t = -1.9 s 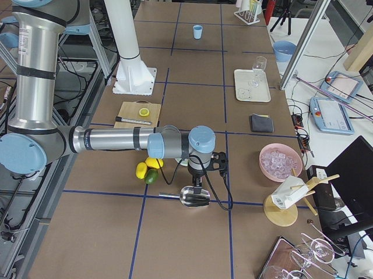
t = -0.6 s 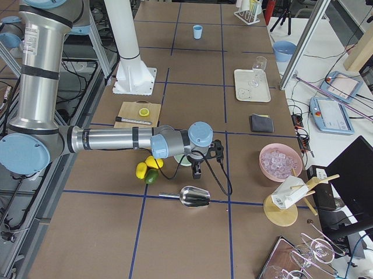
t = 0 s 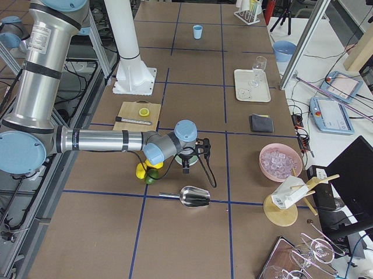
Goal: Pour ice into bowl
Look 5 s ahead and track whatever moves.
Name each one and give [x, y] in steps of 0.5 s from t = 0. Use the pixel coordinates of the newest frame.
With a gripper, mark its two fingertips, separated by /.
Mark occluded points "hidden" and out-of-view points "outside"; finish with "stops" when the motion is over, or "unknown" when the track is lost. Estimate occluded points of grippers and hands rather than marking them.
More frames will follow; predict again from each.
pale green bowl: [186, 158] [186, 158] [186, 157] [187, 155] [189, 153] [192, 125] [195, 91] [197, 69] stops
robot's left gripper: outside outside outside outside outside outside outside outside outside [211, 4]/[207, 7] [204, 8]/[200, 12]
robot's right gripper: [186, 152]/[186, 169] [184, 154]/[184, 171] [186, 155]/[185, 170] [186, 158]/[185, 170] [186, 161]/[186, 162] [195, 132]/[195, 133] [195, 91]/[195, 92] [192, 74]/[192, 75] [193, 73]/[191, 76] [204, 58]/[197, 69] [210, 63]/[203, 74]

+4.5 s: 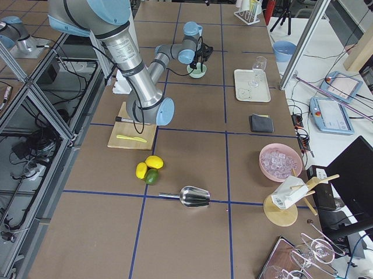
robot's left gripper: [212, 2]/[208, 6] [205, 8]/[200, 12] [204, 12]/[200, 17] [198, 19]/[196, 23] [193, 22]/[191, 27] [191, 26]/[189, 31] [192, 29]/[189, 34] [195, 27]/[194, 32] [199, 26]/[198, 32] [200, 28]/[199, 34] [201, 28]/[200, 34]
robot's right gripper: [202, 58]/[196, 69] [210, 63]/[203, 74] [210, 64]/[203, 75] [211, 67]/[204, 78] [211, 68]/[204, 80] [210, 70]/[204, 81] stops

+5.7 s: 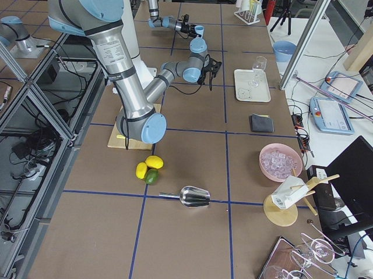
light blue cup: [199, 32] [202, 31] [204, 30] [204, 35] [202, 42] [201, 45] [198, 45] [198, 44] [198, 43] stops
robot's left gripper: [202, 30]/[201, 36] [205, 31]/[204, 36] [210, 30]/[208, 36] [211, 37]/[209, 43] [209, 44]/[205, 52] [207, 44]/[204, 53] [204, 44]/[202, 51] [203, 44]/[202, 49] [203, 43]/[202, 46] [203, 41]/[202, 45] [203, 35]/[203, 42]
robot's right gripper: [210, 72]/[203, 83] [210, 72]/[203, 83] [210, 71]/[204, 83] [211, 74]/[204, 85] [211, 80]/[203, 92] [210, 84]/[203, 95] [211, 86]/[203, 97] [211, 88]/[203, 99] stops

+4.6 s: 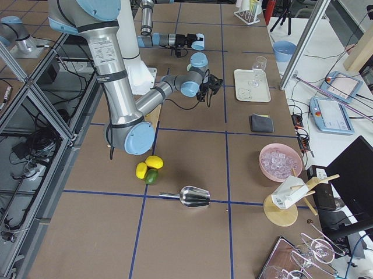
light blue cup: [198, 42] [198, 40] [197, 38] [196, 36] [198, 35] [200, 33] [210, 31] [228, 28] [229, 28] [226, 27] [217, 24]
robot's left gripper: [203, 40]/[202, 45] [203, 35]/[203, 42] [202, 34]/[202, 42] [202, 31]/[201, 40] [202, 27]/[202, 37] [203, 29]/[202, 37] [215, 24]/[215, 32] [236, 24]/[233, 33] [238, 28]/[234, 38] [230, 28]/[228, 35] [219, 23]/[219, 27]

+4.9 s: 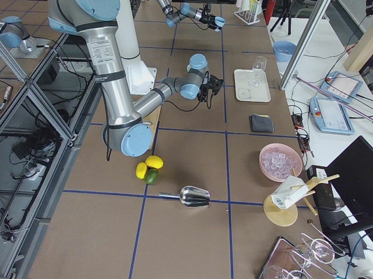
light blue cup: [219, 23] [212, 27] [205, 30] [201, 32] stops
robot's left gripper: [221, 23]/[221, 29] [211, 27]/[211, 31] [206, 30]/[206, 35] [204, 30]/[204, 35] [203, 30]/[202, 35] [199, 31]/[198, 38] [196, 30]/[194, 36] [191, 25]/[187, 31] [189, 17]/[182, 23] [192, 14]/[185, 19] [201, 10]/[195, 16]
robot's right gripper: [212, 89]/[205, 101] [212, 88]/[205, 100] [212, 87]/[205, 99] [212, 87]/[204, 98] [212, 87]/[204, 99] [211, 87]/[204, 99] [211, 87]/[204, 99] [211, 87]/[203, 99] [204, 81]/[197, 93] [189, 75]/[183, 86] [190, 68]/[184, 77]

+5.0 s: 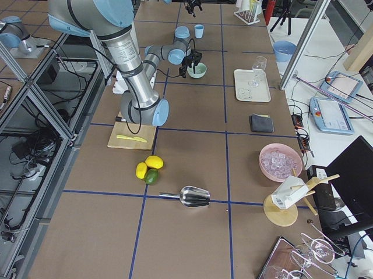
pale green bowl: [196, 70] [196, 70] [196, 70] [197, 70] [200, 66] [200, 86] [200, 110] [198, 127] [197, 143] stops
robot's right gripper: [190, 68]/[184, 77] [193, 71]/[189, 79] [194, 75]/[191, 81] [194, 76]/[193, 77] [196, 72]/[195, 73] [196, 86]/[196, 86] [196, 121]/[196, 121] [198, 146]/[197, 147] [196, 151]/[195, 151] stops

